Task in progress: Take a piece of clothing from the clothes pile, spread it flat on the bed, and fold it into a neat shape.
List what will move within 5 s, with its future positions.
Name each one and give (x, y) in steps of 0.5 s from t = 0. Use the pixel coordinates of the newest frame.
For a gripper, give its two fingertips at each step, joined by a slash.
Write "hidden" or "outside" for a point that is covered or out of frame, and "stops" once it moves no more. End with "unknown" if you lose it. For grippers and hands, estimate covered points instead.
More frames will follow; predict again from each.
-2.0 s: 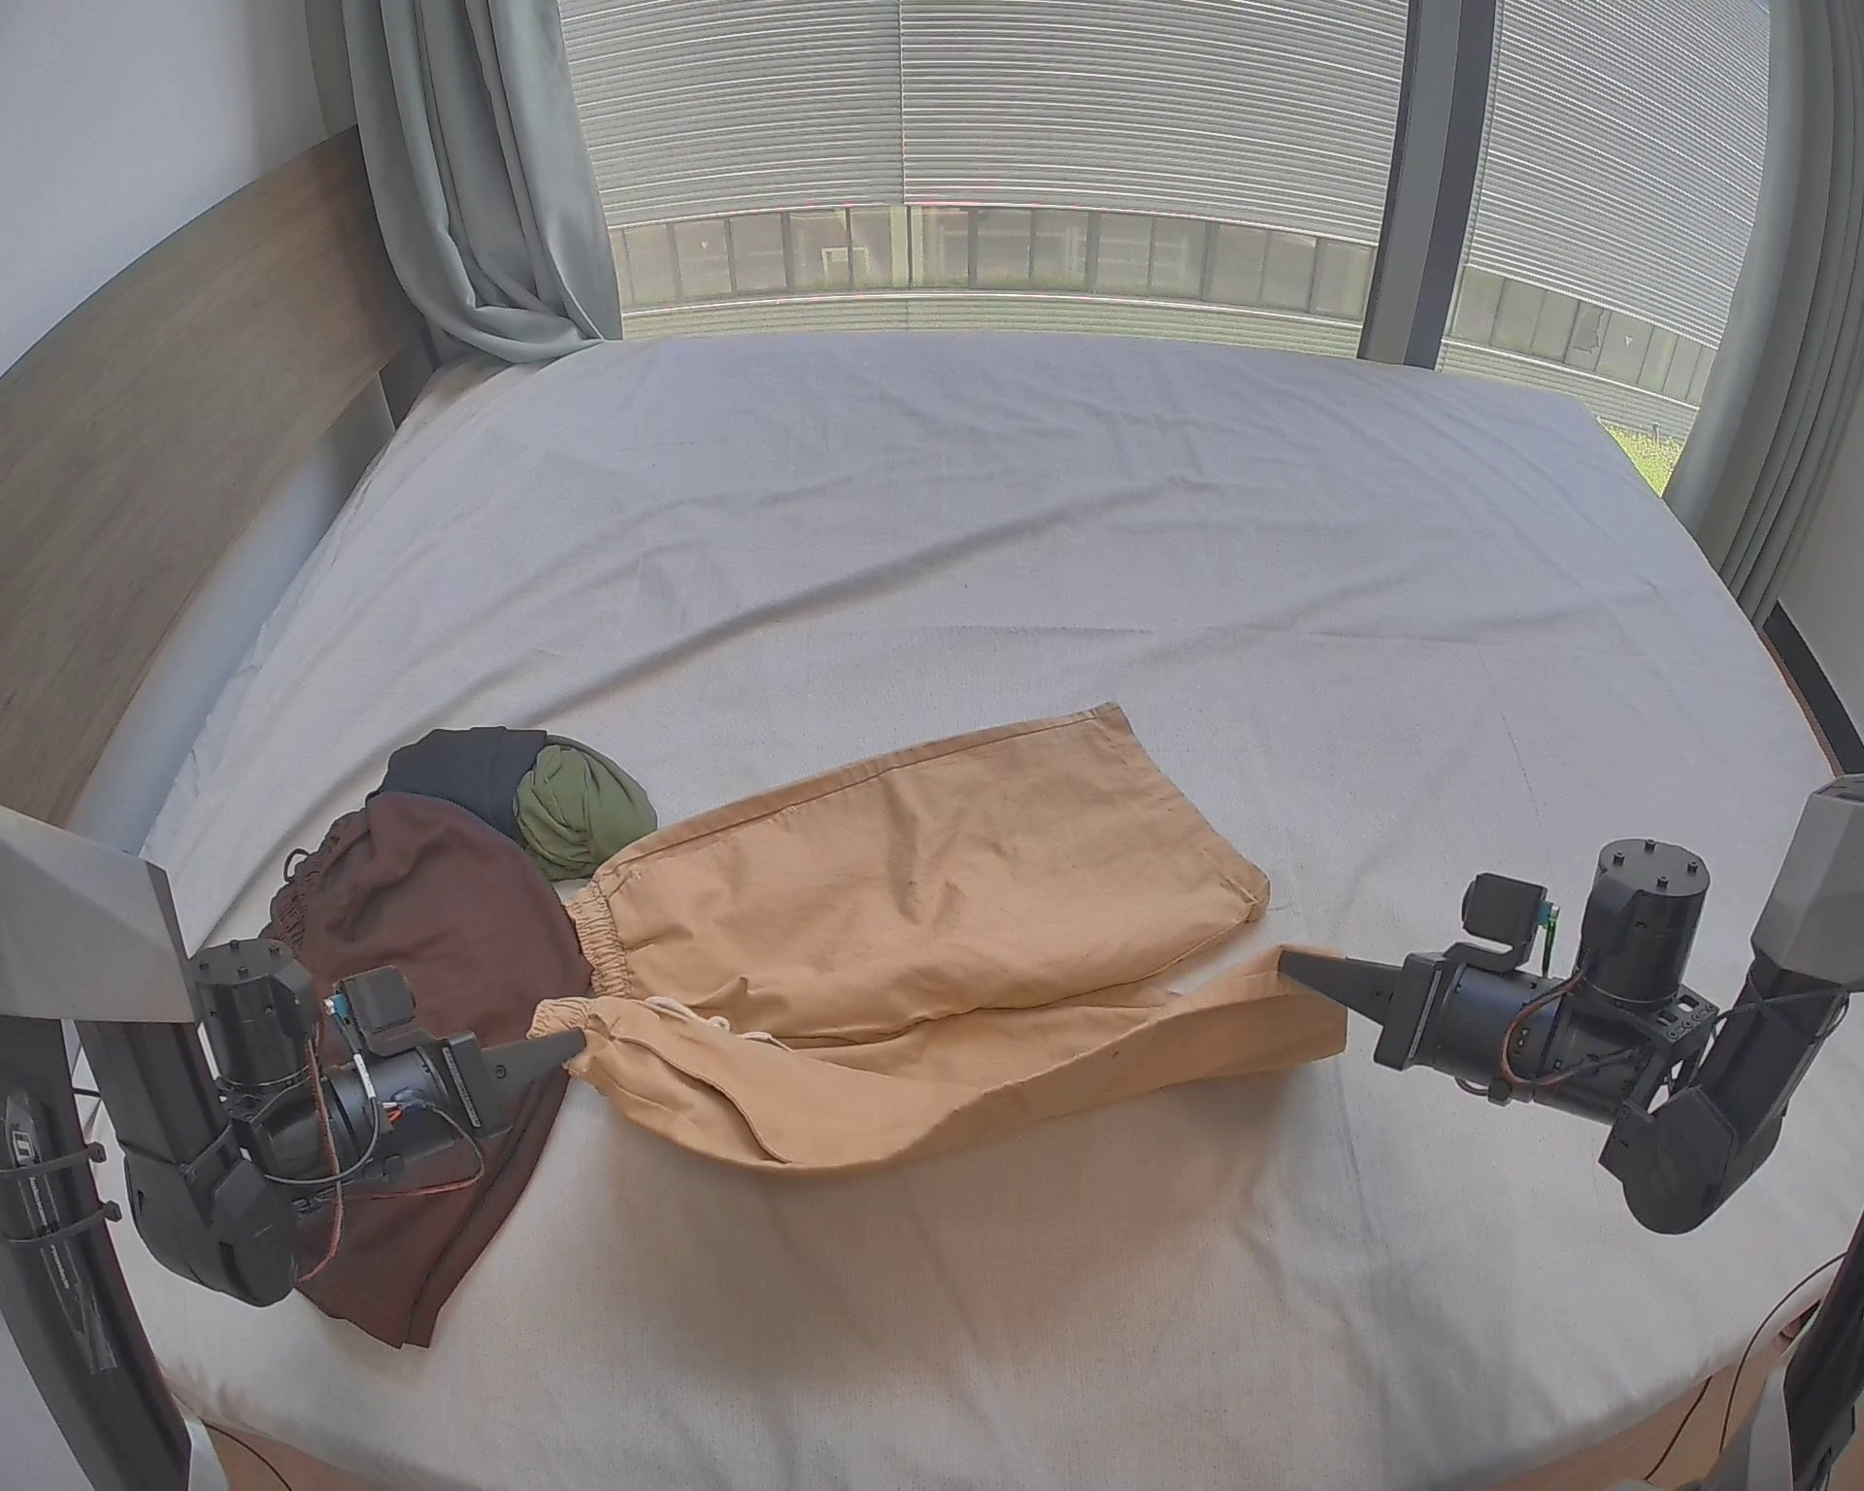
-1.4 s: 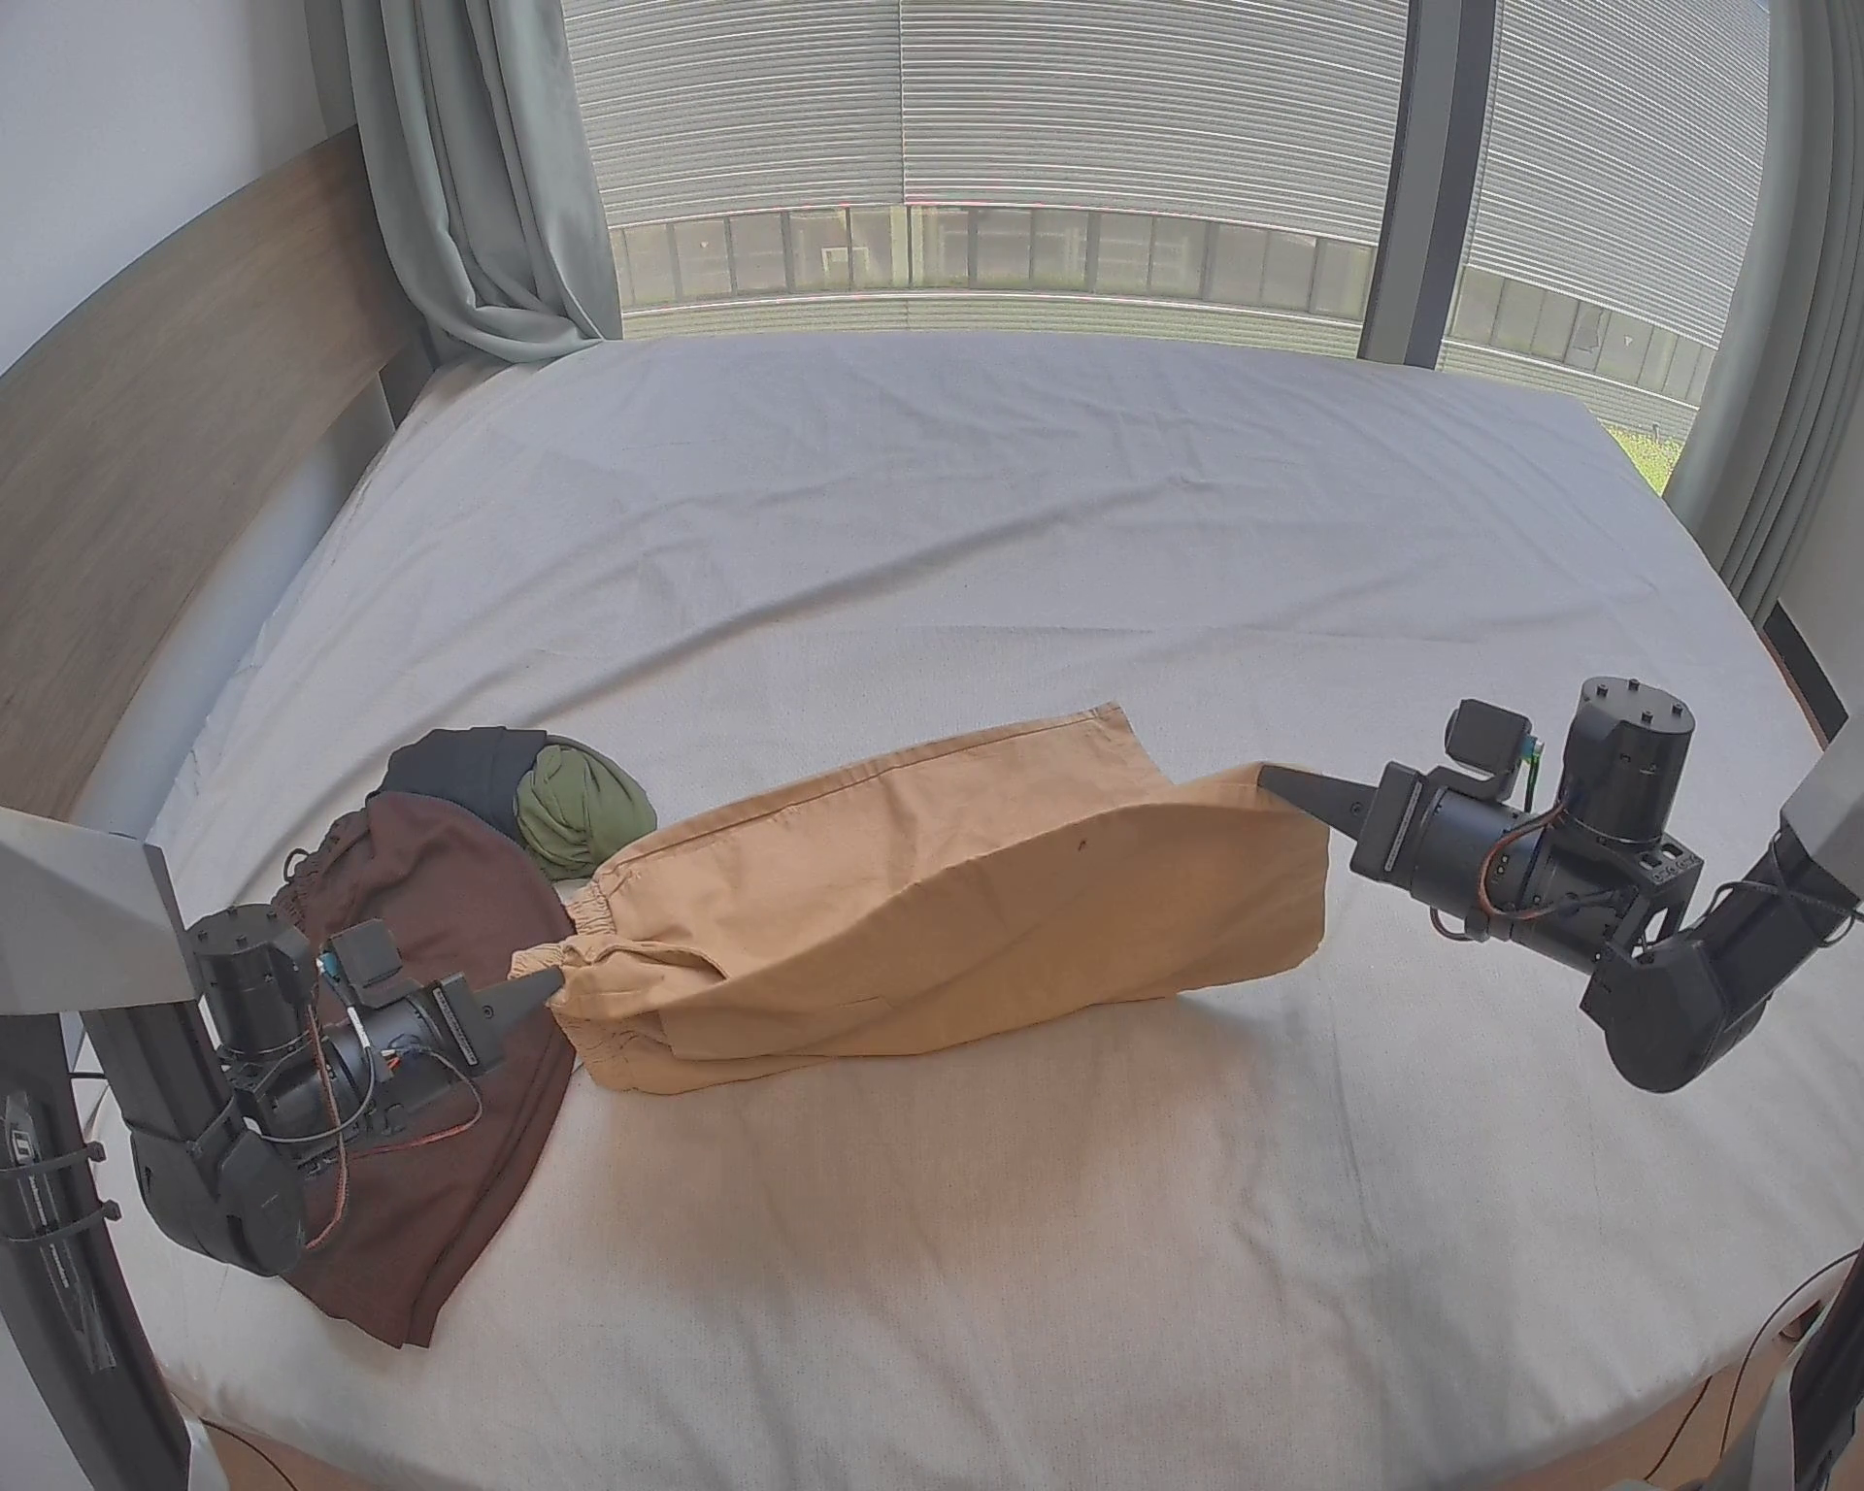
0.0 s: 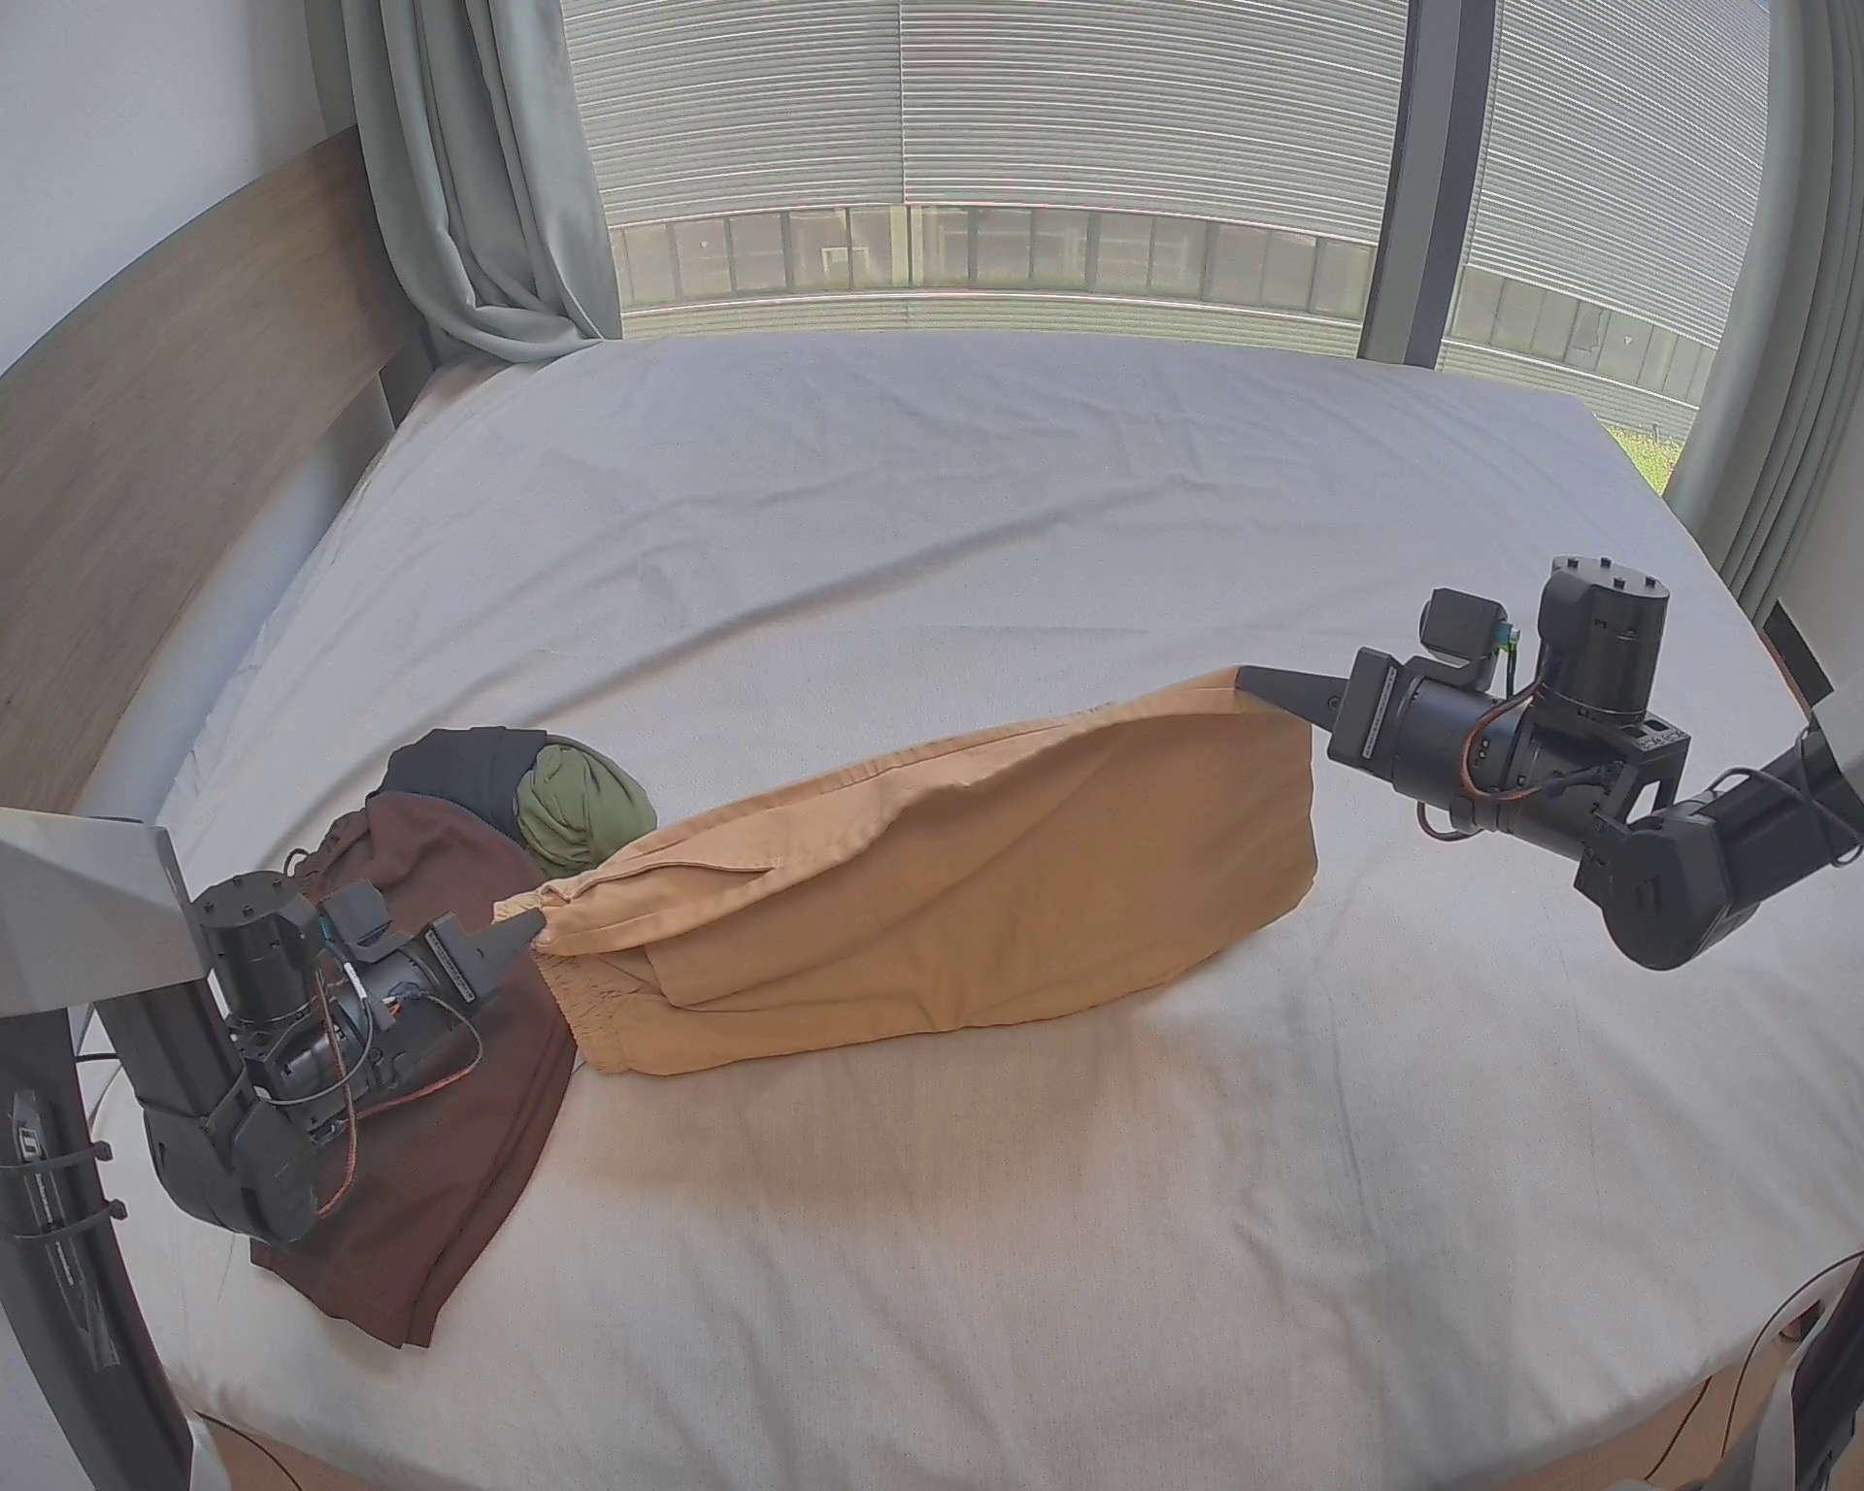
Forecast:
robot's left gripper: (531, 919)/(536, 915) (537, 905)/(541, 900) (547, 888)/(552, 883) (556, 888)/(562, 883) (551, 888)/(564, 876) (513, 883)/(577, 824) (522, 865)/(587, 808) (528, 897)/(614, 879) (536, 912)/(627, 904) stops
robot's right gripper: (1242, 673)/(1247, 675) (1219, 691)/(1224, 693) (1189, 679)/(1194, 681) (1179, 696)/(1184, 698) (1161, 698)/(1186, 708) (1152, 677)/(1233, 718) (1185, 727)/(1257, 772) (1224, 812)/(1270, 848) (1202, 908)/(1251, 949) (1159, 926)/(1228, 978) (1107, 933)/(1183, 980)

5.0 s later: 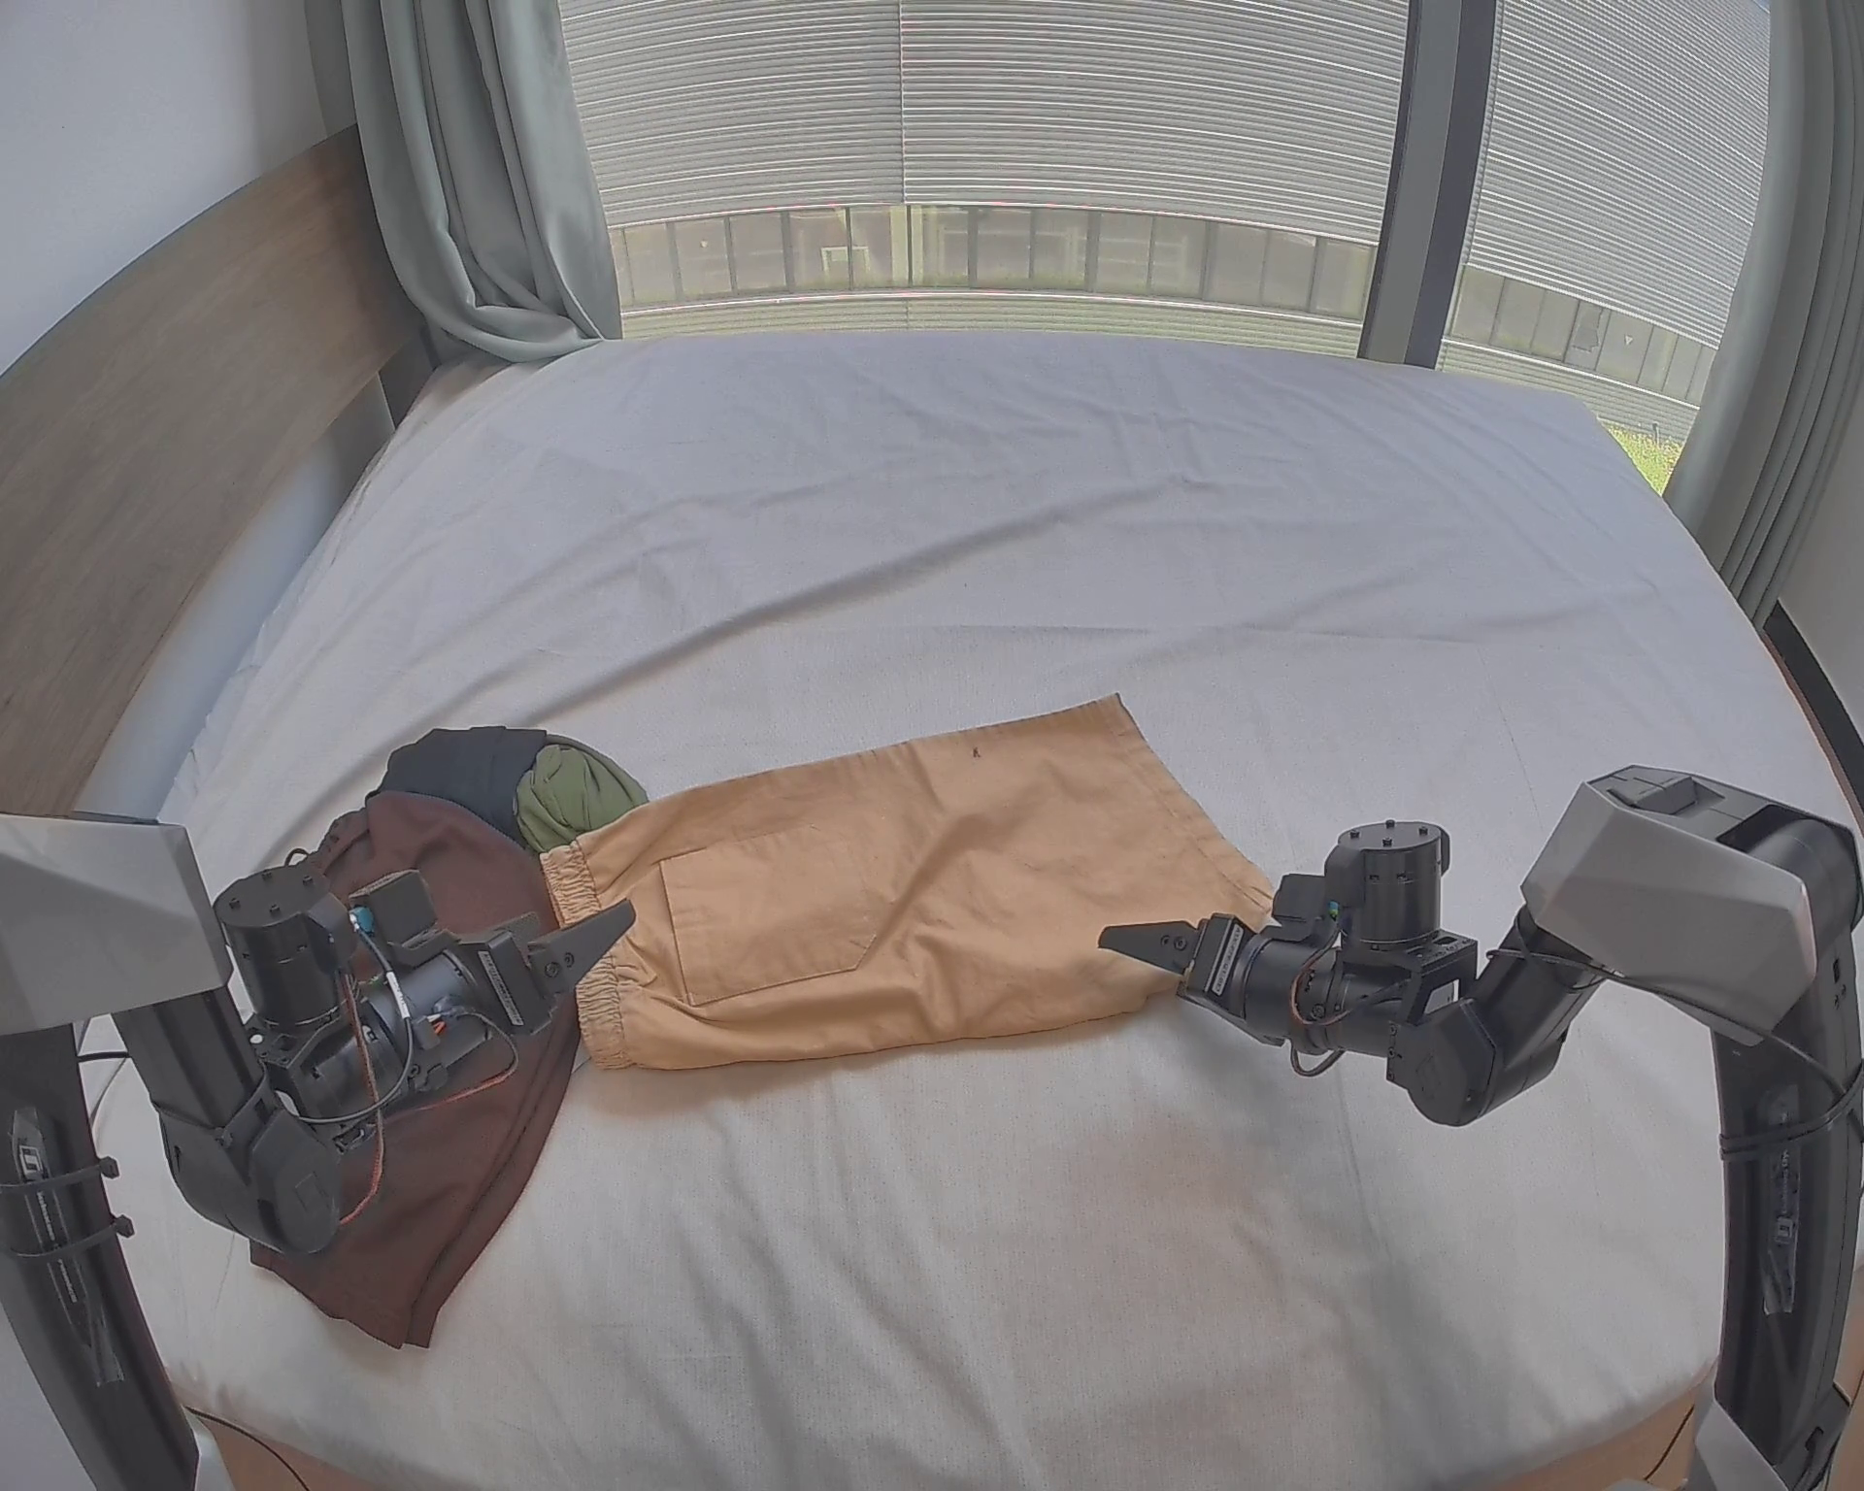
tan shorts: (912, 894) (912, 894) (912, 894) (912, 894) (917, 900) (947, 931) (987, 978) (1034, 1037) stops
robot's left gripper: (535, 917)/(626, 909) (533, 913)/(623, 904) (532, 912)/(622, 903) (533, 916)/(622, 906) (535, 920)/(624, 910) (538, 926)/(626, 916) (540, 930)/(628, 920) (577, 964)/(660, 962) (614, 1028)/(687, 1028) (638, 1088)/(710, 1086) (654, 1129)/(726, 1125)
robot's right gripper: (1107, 933)/(1183, 980) (1094, 945)/(1172, 993) (1065, 932)/(1141, 984) (1021, 932)/(1091, 980) (1069, 955)/(1073, 958) (1105, 980)/(1110, 983) (1191, 1079)/(1197, 1081) (1200, 1111)/(1237, 1122) (1126, 1243)/(1231, 1241) (1111, 1168)/(1205, 1162) (1204, 1063)/(1264, 1082)

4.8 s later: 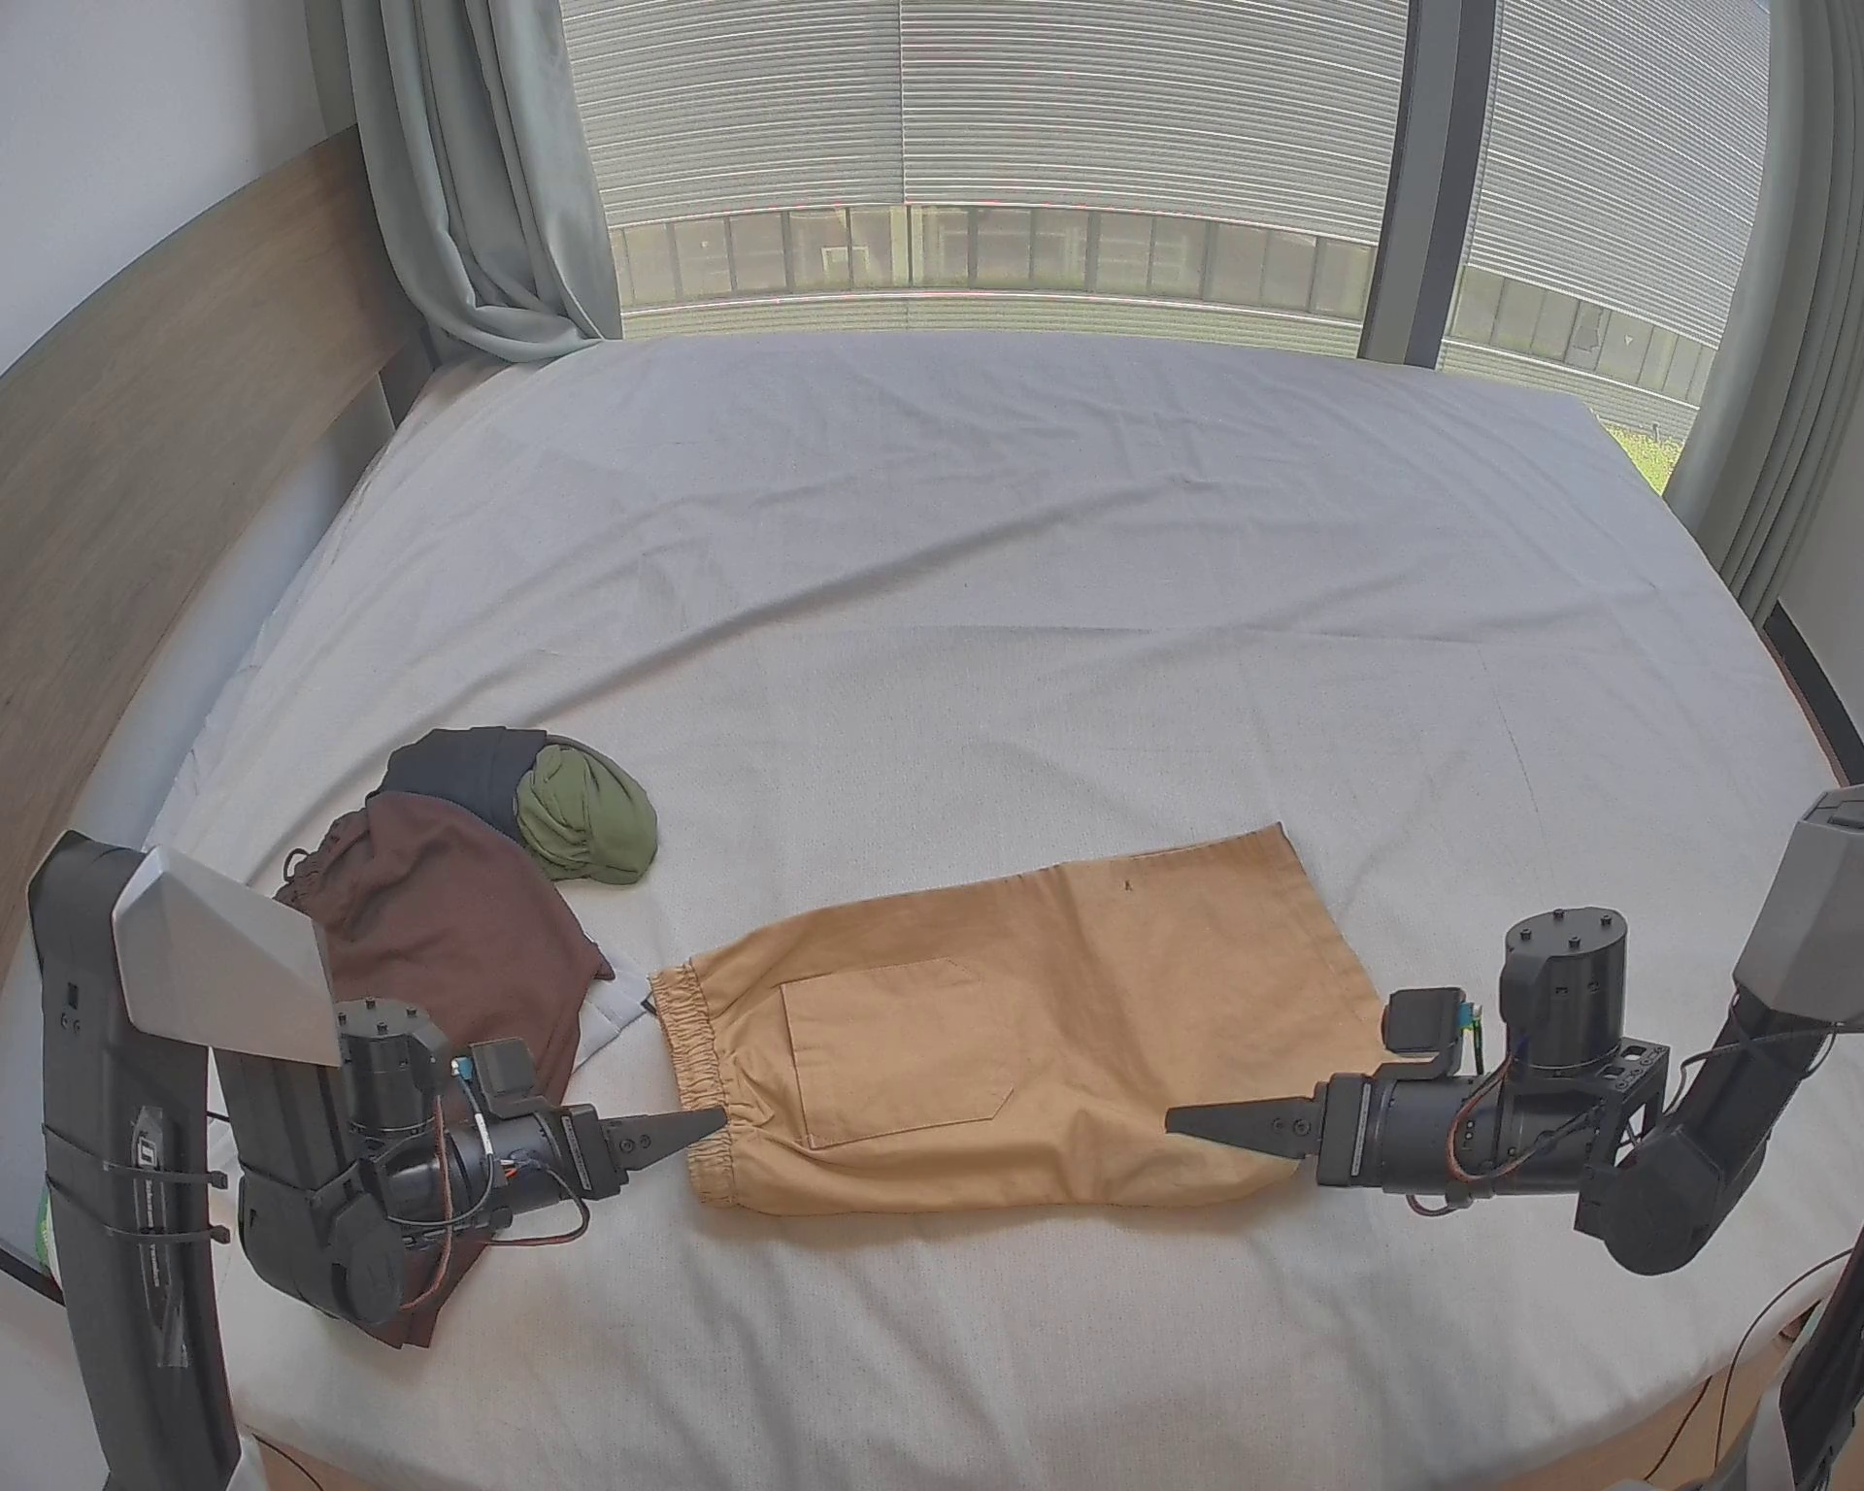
tan shorts: (1034, 1043) (1034, 1043) (1034, 1043) (1034, 1043) (1034, 1043) (1034, 1043) (1033, 1043) (1022, 1054) (971, 1060) (946, 1062) (952, 1061)
robot's left gripper: (649, 1121)/(722, 1117) (673, 1114)/(744, 1108) (714, 1100)/(783, 1088) (727, 1096)/(796, 1086) (721, 1093)/(791, 1082) (711, 1094)/(781, 1081) (740, 1085)/(749, 1083) (734, 1111)/(742, 1109) (676, 1074)/(682, 1072) (595, 1047)/(600, 1044) (659, 1043)/(664, 1041)
robot's right gripper: (1179, 1101)/(1249, 1114) (1221, 1059)/(1276, 1081) (1216, 1070)/(1273, 1091) (1211, 1077)/(1267, 1097) (1207, 1089)/(1265, 1108) (1204, 1083)/(1261, 1100) (1201, 1096)/(1259, 1112) (1200, 1094)/(1257, 1110) (1199, 1100)/(1256, 1116) (1193, 1105)/(1251, 1120) (1186, 1117)/(1245, 1129)

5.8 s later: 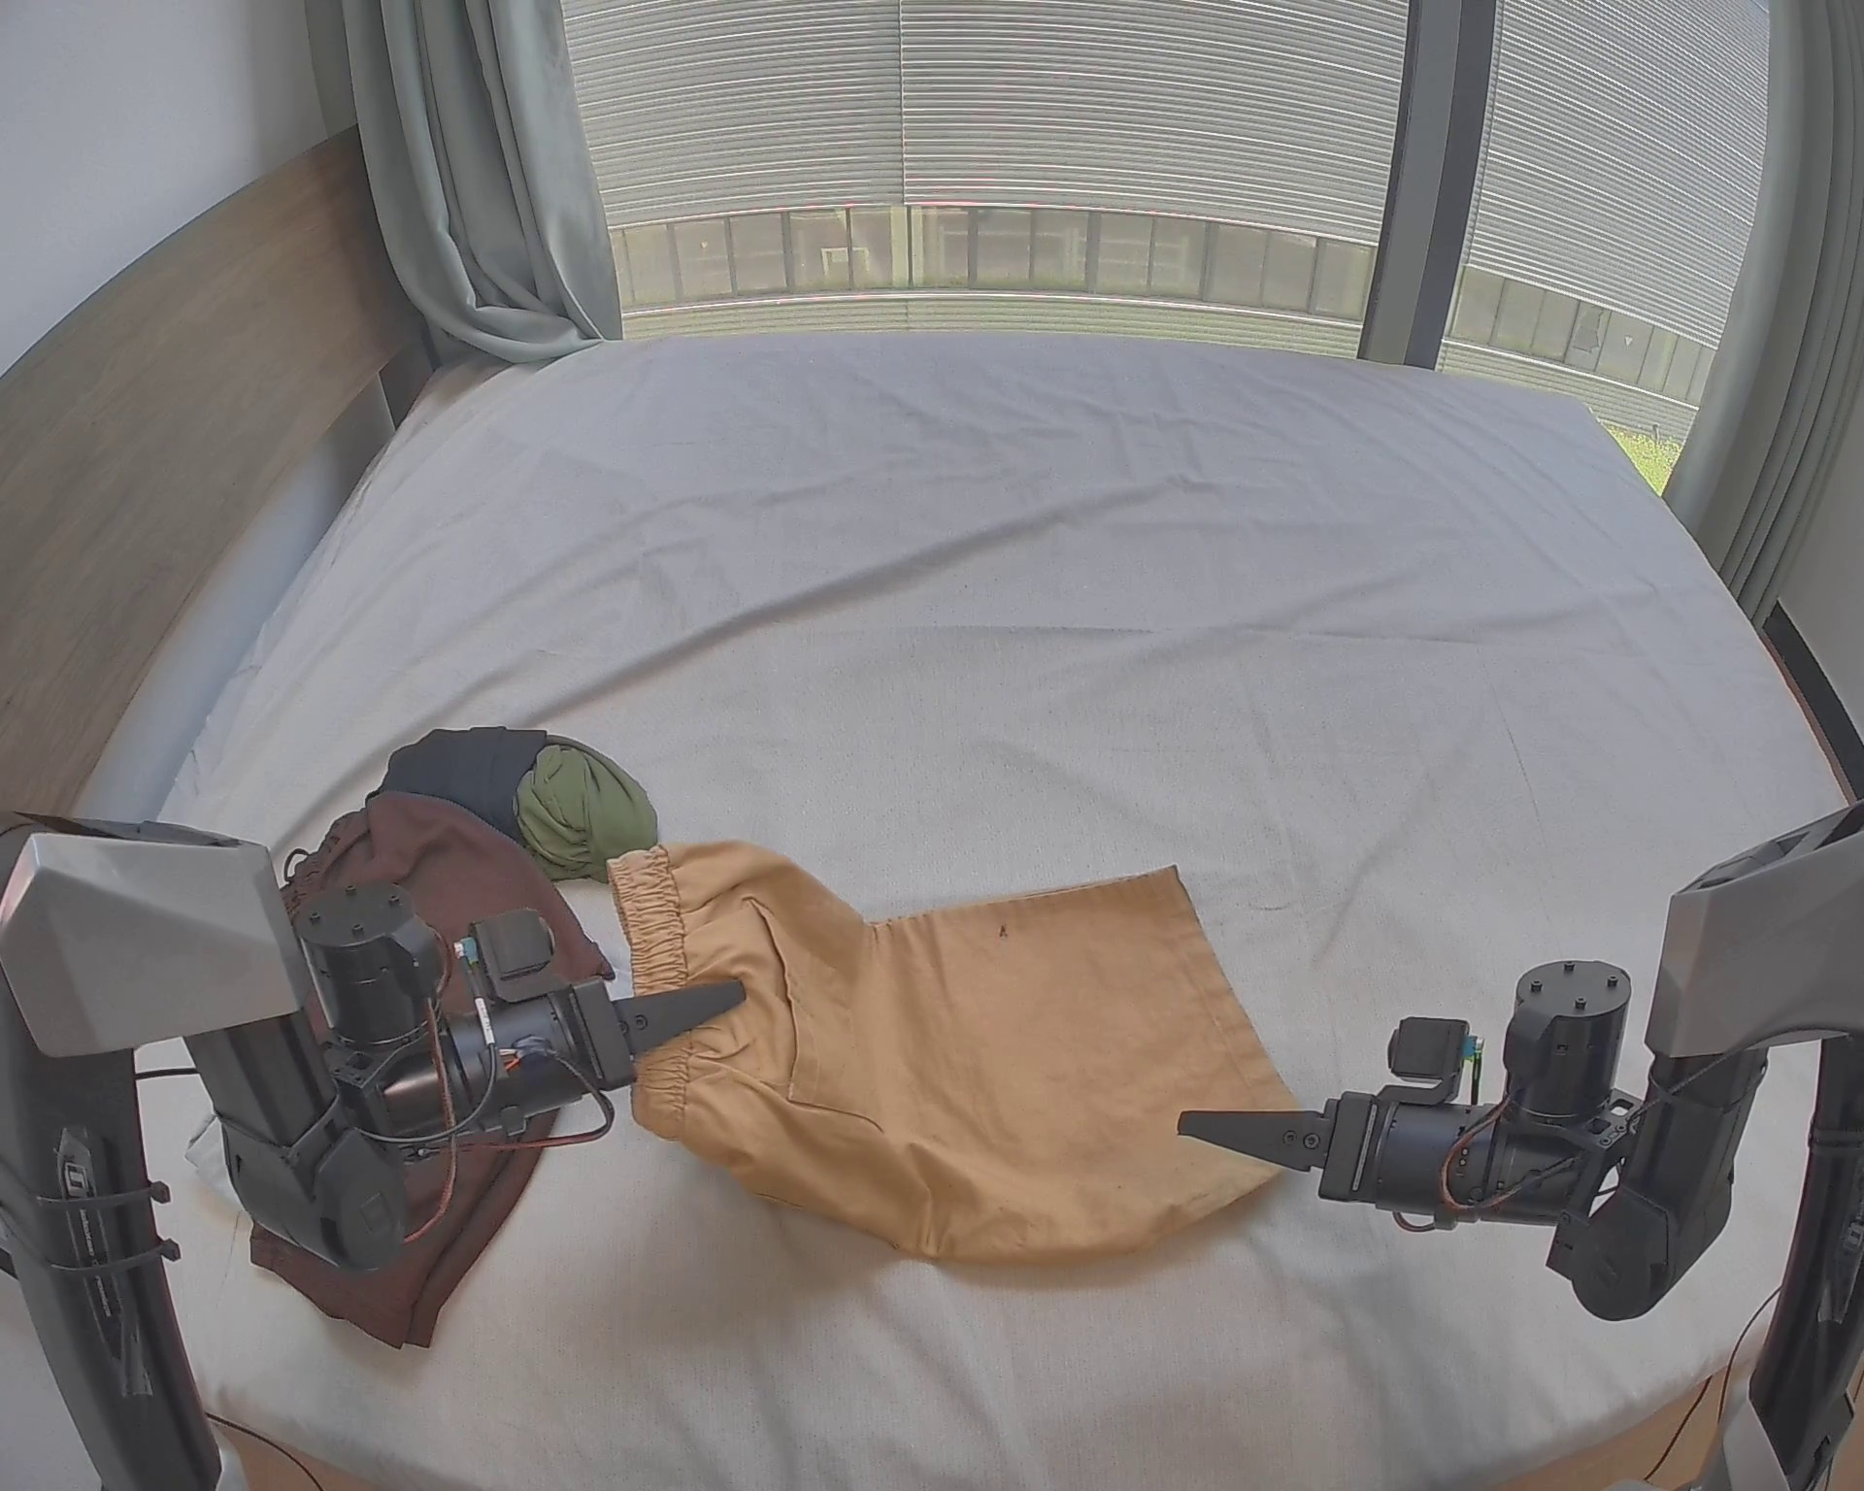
tan shorts: (961, 1060) (996, 1048) (1022, 1043) (1053, 1044) (1072, 1054) (1083, 1064) stops
robot's left gripper: (738, 986)/(744, 984) (830, 954)/(838, 952) (903, 946)/(910, 944) (1007, 941)/(1015, 939) (1078, 968)/(1087, 965) (1077, 1002)/(1094, 996) (1042, 999)/(1110, 977) (946, 983)/(1005, 961) (694, 936)/(717, 912) (572, 906)/(622, 985) (568, 907)/(625, 1013)
robot's right gripper: (1188, 1112)/(1246, 1124) (1199, 1052)/(1256, 1070) (1215, 989)/(1272, 1020) (1238, 938)/(1292, 978) (1254, 916)/(1304, 963) (1254, 914)/(1304, 961) (1252, 919)/(1303, 965) (1248, 929)/(1299, 974) (1233, 949)/(1287, 991) (1220, 971)/(1277, 1006) (1232, 1046)/(1303, 1052)

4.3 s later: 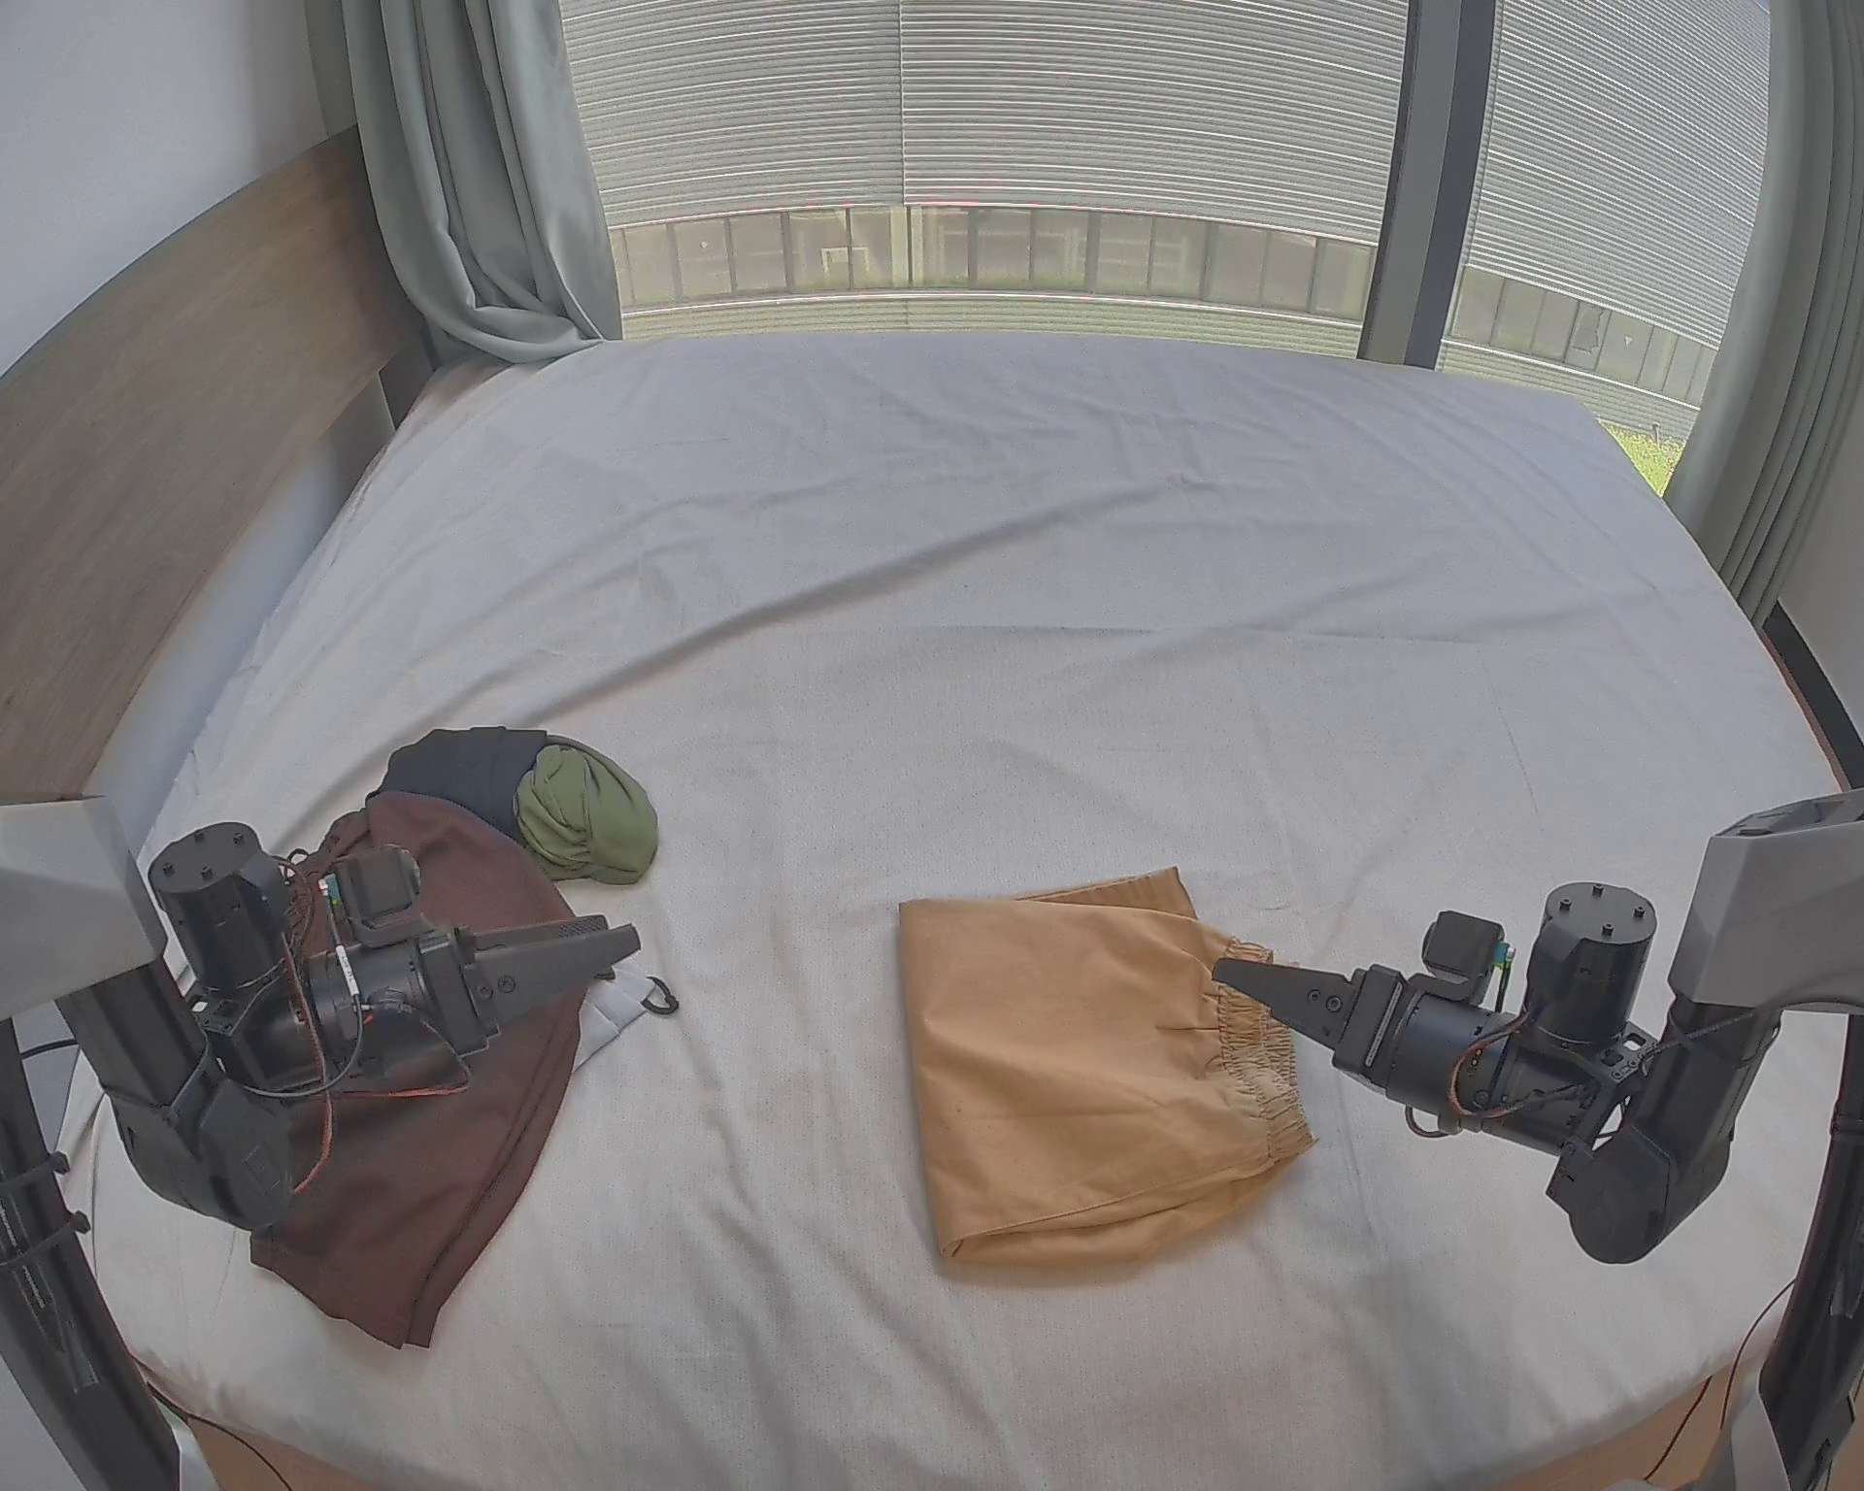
tan shorts: (1092, 1072) (1092, 1072) (1092, 1072) (1092, 1072) (1092, 1072) (1092, 1072) (1092, 1072) (1094, 1061) (1097, 1044) (1100, 1013) (1078, 904)
robot's left gripper: (593, 917)/(625, 945) (566, 908)/(623, 1011) (567, 912)/(623, 1024) (574, 927)/(629, 1038) (581, 931)/(636, 1042) (580, 929)/(635, 1040) (587, 936)/(641, 1047) stops
robot's right gripper: (1222, 964)/(1278, 1002) (1219, 1006)/(1283, 1027) (1251, 1093)/(1327, 1090) (1248, 1117)/(1324, 1119) (1233, 1128)/(1310, 1130) (1194, 1139)/(1272, 1137) (1172, 1129)/(1254, 1126) (1210, 1127)/(1223, 1126) (1205, 1077)/(1220, 1077) (1187, 952)/(1199, 952) (1166, 803)/(1176, 807)

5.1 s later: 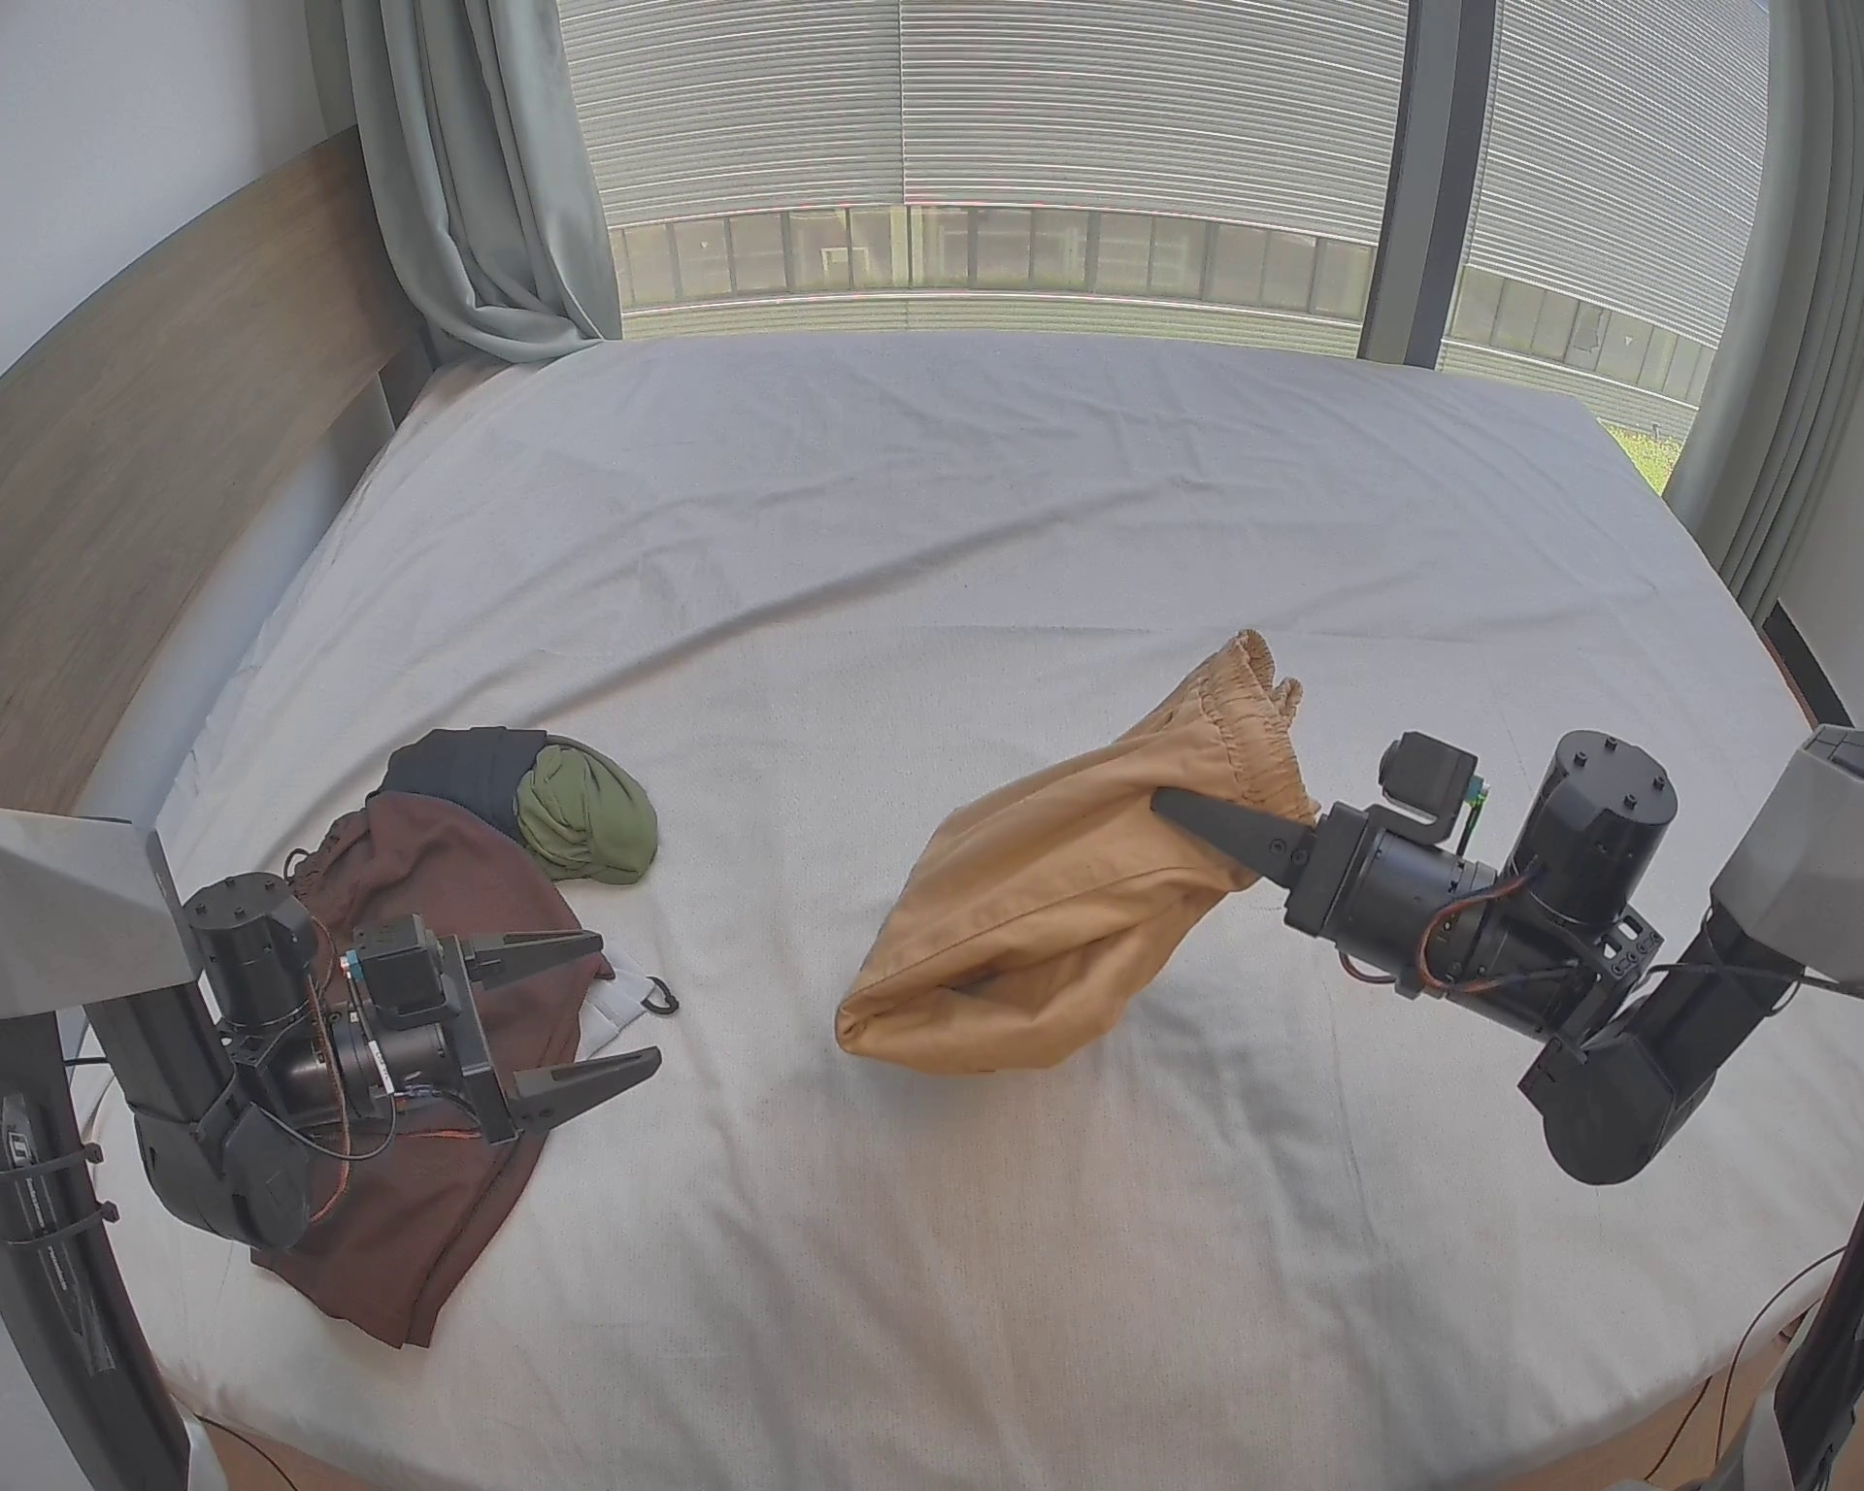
tan shorts: (1072, 879) (1034, 760) (1013, 740) (1002, 728) (1006, 812) (1016, 881) (1024, 917) (1030, 933) stops
robot's right gripper: (1161, 777)/(1170, 783) (1119, 648)/(1128, 659) (1089, 646)/(1099, 657) (1067, 631)/(1078, 642) (1062, 711)/(1073, 722) (1108, 873)/(1119, 882) (1102, 928)/(1137, 952) (1047, 1084)/(1127, 1093) (1021, 924)/(1098, 941) (1048, 963)/(1123, 980) (1062, 951)/(1137, 966)

